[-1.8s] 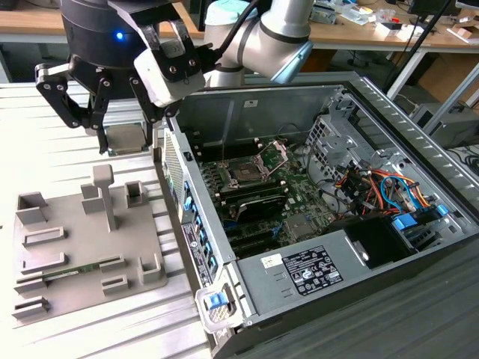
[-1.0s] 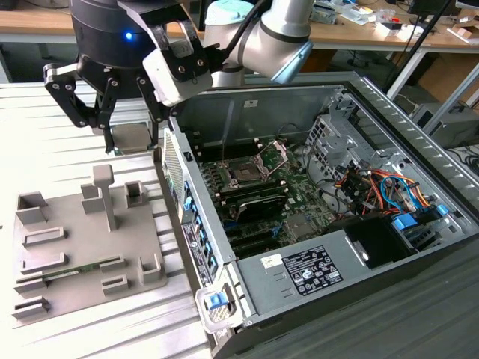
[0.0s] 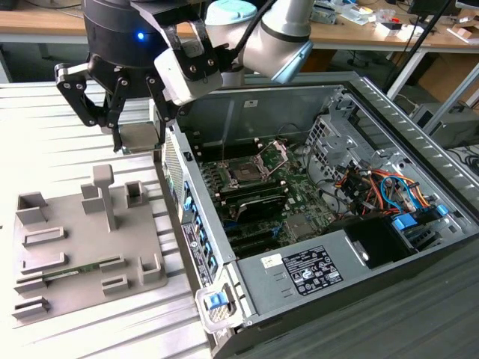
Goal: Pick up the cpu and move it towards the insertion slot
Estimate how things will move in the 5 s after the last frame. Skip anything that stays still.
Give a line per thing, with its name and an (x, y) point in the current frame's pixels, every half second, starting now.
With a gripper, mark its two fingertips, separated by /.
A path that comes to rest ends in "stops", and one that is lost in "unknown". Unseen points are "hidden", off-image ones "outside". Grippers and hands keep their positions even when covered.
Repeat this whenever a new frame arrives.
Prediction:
square silver CPU: (139, 138) (144, 137) (148, 137) (152, 136) (156, 136) (160, 135) (164, 135) (168, 134) (171, 134) (175, 133) (179, 133)
gripper: (162, 140)/(126, 146) (166, 140)/(130, 145) (170, 139)/(134, 145) (174, 139)/(138, 144) (178, 138)/(143, 143) (181, 137)/(147, 143) (184, 137)/(150, 143) (188, 137)/(154, 142) (191, 136)/(157, 142) (195, 136)/(161, 141) (199, 135)/(166, 140)

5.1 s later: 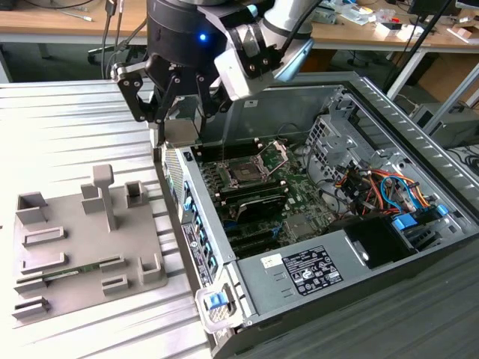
square silver CPU: (180, 132) (185, 132) (189, 131) (195, 131) (202, 130) (209, 130) (214, 129) (218, 129) (222, 128) (226, 127) (229, 127)
gripper: (200, 135)/(167, 140) (204, 135)/(171, 140) (208, 134)/(176, 139) (213, 133)/(181, 138) (218, 133)/(187, 138) (226, 132)/(195, 137) (230, 131)/(199, 136) (234, 131)/(204, 135) (237, 130)/(208, 135) (241, 130)/(212, 135) (242, 128)/(213, 132)

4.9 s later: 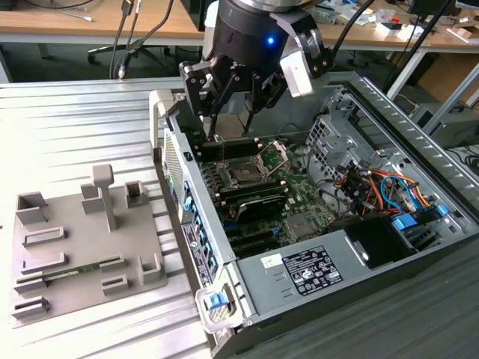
square silver CPU: (228, 127) (230, 127) (233, 126) (238, 126) (242, 125) (246, 124) (254, 123) (266, 122) (272, 121) (277, 119) (280, 119)
gripper: (242, 129)/(213, 133) (243, 128)/(214, 132) (247, 127)/(218, 132) (251, 127)/(223, 131) (255, 126)/(228, 131) (259, 126)/(232, 130) (266, 125)/(239, 129) (278, 122)/(253, 126) (282, 121)/(257, 125) (285, 120)/(261, 123) (288, 120)/(265, 123)

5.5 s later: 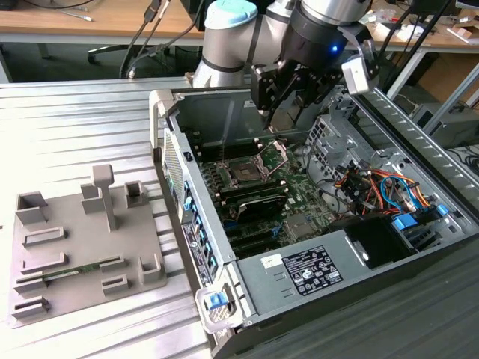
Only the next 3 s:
square silver CPU: (281, 120) (283, 121) (285, 121) (287, 121) (289, 120) (292, 120) (293, 120)
gripper: (290, 121)/(267, 124) (291, 122)/(268, 125) (294, 121)/(271, 125) (297, 119)/(275, 122) (297, 118)/(275, 121) (299, 119)/(278, 122) (301, 120)/(280, 124)

